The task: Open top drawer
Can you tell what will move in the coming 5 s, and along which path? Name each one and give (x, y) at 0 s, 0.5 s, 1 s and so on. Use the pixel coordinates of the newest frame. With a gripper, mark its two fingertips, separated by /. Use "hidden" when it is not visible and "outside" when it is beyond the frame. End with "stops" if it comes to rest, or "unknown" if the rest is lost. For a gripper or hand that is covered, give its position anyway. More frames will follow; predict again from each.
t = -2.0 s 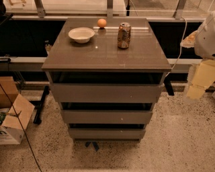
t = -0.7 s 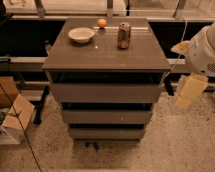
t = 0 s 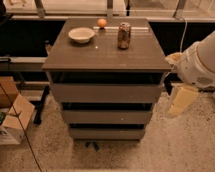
robot gripper with yellow fingers: (166, 59)/(169, 116) (161, 63)/(164, 117) (158, 65)/(161, 115) (157, 65)/(155, 115) (156, 65)/(149, 116) (154, 67)/(144, 115) (153, 70)/(141, 114) (152, 72)/(139, 113) (150, 74)/(137, 112) (148, 75)/(135, 111) (148, 75)/(135, 110)

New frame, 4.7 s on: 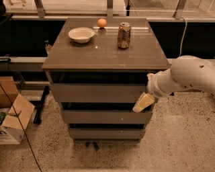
grey top drawer: (106, 89) (106, 89) (106, 89) (106, 89) (106, 89) (106, 89) (106, 89) (106, 90) (106, 93) stops
robot gripper with yellow fingers: (148, 75)/(135, 111) (148, 75)/(135, 110) (148, 78)/(135, 111) (148, 80)/(134, 113) (146, 81)/(134, 113) (144, 81)/(133, 112) (143, 80)/(133, 111) (140, 82)/(133, 107) (136, 89)/(134, 99) stops

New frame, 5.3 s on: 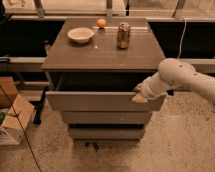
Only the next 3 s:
grey top drawer: (106, 94) (106, 95) (106, 95) (106, 97) (106, 101) (106, 103) (106, 103)
robot gripper with yellow fingers: (134, 90)/(132, 99) (133, 90)/(133, 112) (134, 91)/(134, 116) (134, 96)/(135, 115) (134, 102)/(135, 115) (136, 105)/(137, 120) (141, 103)/(140, 137)

